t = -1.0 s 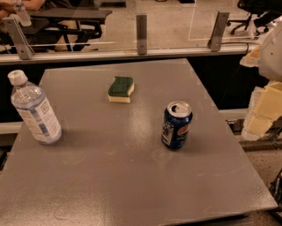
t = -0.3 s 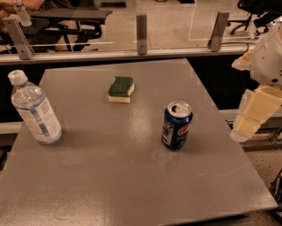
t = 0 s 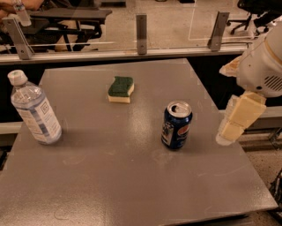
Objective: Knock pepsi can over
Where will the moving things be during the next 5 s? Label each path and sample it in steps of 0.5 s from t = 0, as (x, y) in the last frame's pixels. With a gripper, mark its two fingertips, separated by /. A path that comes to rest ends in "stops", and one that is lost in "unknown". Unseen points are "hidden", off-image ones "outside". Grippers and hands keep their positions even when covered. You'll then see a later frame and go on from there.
blue Pepsi can: (177, 125) (177, 125) (177, 125) (177, 125) (177, 125) (177, 120) (178, 113) (174, 126) (167, 136) (152, 136) (119, 134)
robot gripper with yellow fingers: (222, 140)/(220, 71) (202, 143)/(203, 78) (188, 145)/(191, 85) (178, 145)/(182, 92) (169, 134)/(171, 106) (169, 126)/(172, 100) (171, 119)/(173, 94) (168, 137)/(164, 108) (164, 149)/(154, 118) (161, 154)/(147, 115) (163, 165)/(142, 103)

